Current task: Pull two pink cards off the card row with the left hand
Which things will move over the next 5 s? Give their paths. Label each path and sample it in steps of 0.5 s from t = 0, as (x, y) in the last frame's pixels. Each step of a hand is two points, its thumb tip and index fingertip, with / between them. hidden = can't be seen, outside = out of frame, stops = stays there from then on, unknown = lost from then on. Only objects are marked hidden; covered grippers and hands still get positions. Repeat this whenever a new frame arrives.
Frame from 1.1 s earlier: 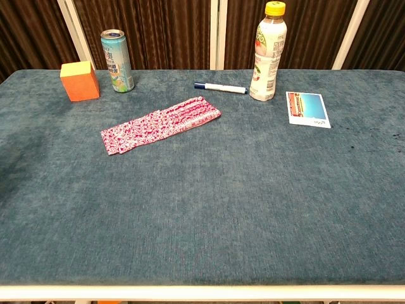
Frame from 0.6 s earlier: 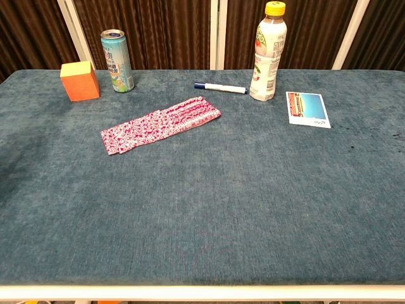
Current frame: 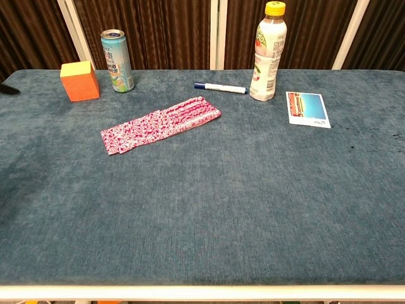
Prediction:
pink patterned card: (117, 140) (117, 140) (117, 140) (117, 140) (101, 133) (78, 125) (65, 122) stops
pink patterned card: (123, 138) (123, 138) (123, 138) (123, 138) (123, 138) (123, 138) (124, 138) (125, 137) (128, 139) (140, 158) (149, 178)
left robot hand: (0, 130)/(19, 92) (49, 163)/(84, 128) (80, 167)/(110, 137) (90, 168)/(118, 143) (79, 160)/(104, 137) (58, 149)/(81, 129) (62, 147)/(84, 128) (92, 152)/(114, 131) (101, 159)/(124, 135) (110, 184)/(138, 158) (104, 178)/(135, 150)

